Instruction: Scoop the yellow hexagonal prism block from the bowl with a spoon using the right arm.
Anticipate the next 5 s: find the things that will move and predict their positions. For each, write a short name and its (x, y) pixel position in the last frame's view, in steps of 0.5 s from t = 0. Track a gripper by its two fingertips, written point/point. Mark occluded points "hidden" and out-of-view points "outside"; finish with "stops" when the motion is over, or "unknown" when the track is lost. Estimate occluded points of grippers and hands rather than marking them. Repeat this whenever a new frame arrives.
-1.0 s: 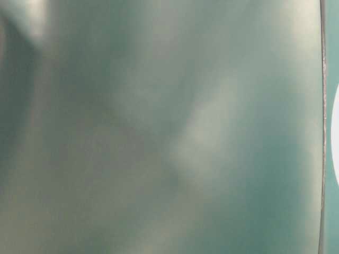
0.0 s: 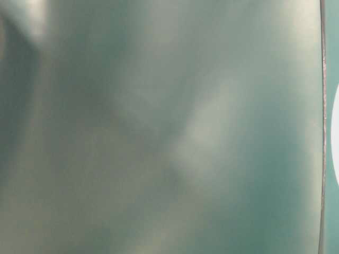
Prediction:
red plastic spoon: hidden hidden hidden hidden hidden hidden hidden (306, 19) (311, 43) (333, 68) (338, 95)
robot's right gripper: outside outside outside outside outside outside outside outside (290, 38)/(291, 45) (338, 67)/(331, 72) outside/(332, 101)

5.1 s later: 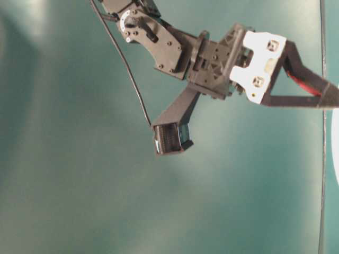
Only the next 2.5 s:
red plastic spoon: (338, 101) (333, 128) (317, 140) (304, 138) (246, 121) (197, 96)
yellow hexagonal prism block: hidden hidden hidden hidden (257, 175) (202, 144)
robot's right gripper: outside/(334, 107) (329, 130)/(322, 127) (301, 143)/(297, 138) (302, 136)/(297, 132) (212, 99)/(215, 101) (179, 74)/(186, 78)

